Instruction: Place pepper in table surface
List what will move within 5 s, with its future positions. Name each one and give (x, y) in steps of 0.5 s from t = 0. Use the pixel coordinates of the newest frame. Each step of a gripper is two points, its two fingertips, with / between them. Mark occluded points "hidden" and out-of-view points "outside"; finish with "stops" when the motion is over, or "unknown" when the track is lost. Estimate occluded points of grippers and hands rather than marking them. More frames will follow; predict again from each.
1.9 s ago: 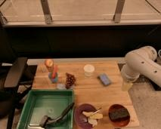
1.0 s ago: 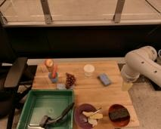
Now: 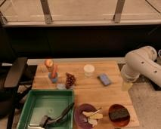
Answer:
robot's right gripper: (123, 91)/(120, 76) (124, 93)/(118, 78) (106, 83)/(100, 70) (102, 82)/(96, 69) (102, 82)/(95, 69) (89, 79)/(81, 65) (77, 76)/(67, 65) (66, 76)/(56, 65) (65, 76)/(55, 65) (63, 77)/(53, 68) (63, 77)/(53, 68)

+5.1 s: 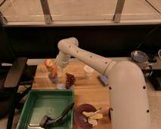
red-orange pepper: (55, 72) (54, 72) (54, 72) (53, 72) (54, 70) (57, 67) (66, 67) (74, 74) (80, 82) (84, 86) (84, 88)
robot's right gripper: (63, 77)/(53, 68) (61, 75)/(51, 67) (59, 73)/(49, 65) (57, 71)/(52, 67) (56, 67)/(55, 66) (59, 62)/(59, 61) (69, 63)/(69, 62) (79, 71)/(78, 70) (86, 79)/(86, 78) (90, 85)/(89, 83) (89, 92)/(89, 80)

